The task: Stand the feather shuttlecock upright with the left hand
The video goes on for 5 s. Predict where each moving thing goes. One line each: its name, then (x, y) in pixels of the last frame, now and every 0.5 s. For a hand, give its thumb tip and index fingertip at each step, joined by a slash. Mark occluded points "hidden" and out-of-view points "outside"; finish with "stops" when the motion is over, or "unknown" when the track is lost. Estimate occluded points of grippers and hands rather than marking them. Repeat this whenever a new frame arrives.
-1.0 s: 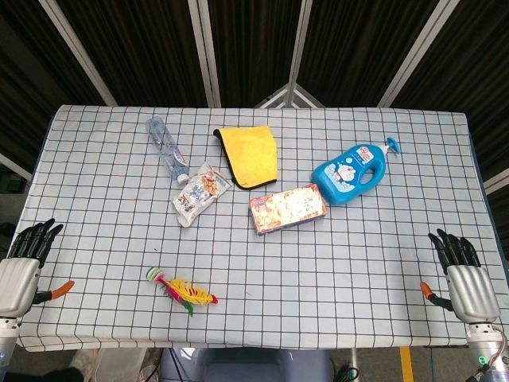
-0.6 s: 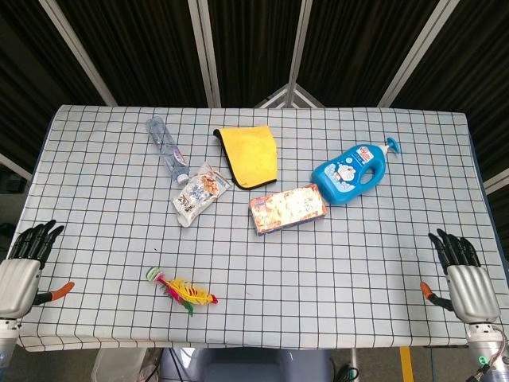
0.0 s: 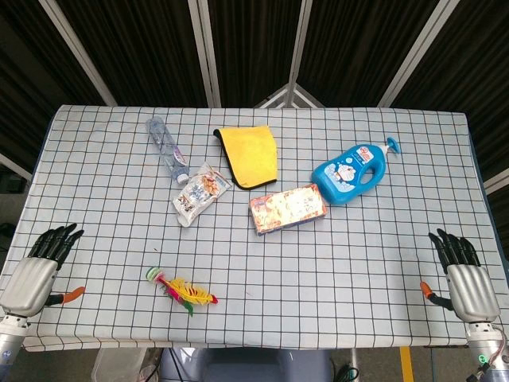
colorful feather shuttlecock: (180, 290) (180, 290) (180, 290) (180, 290) (180, 290) (180, 290) (175, 287) (169, 280) (182, 270) (175, 267) (167, 263)
left robot hand: (84, 289)/(84, 231) (119, 295)/(130, 268) (151, 303)/(159, 289) (168, 304)/(173, 296) (174, 303)/(176, 299) (176, 302)/(177, 300) (176, 291)/(177, 289) (173, 276)/(174, 273) (175, 266)/(176, 263) (172, 261)/(173, 258) (165, 259)/(164, 255)

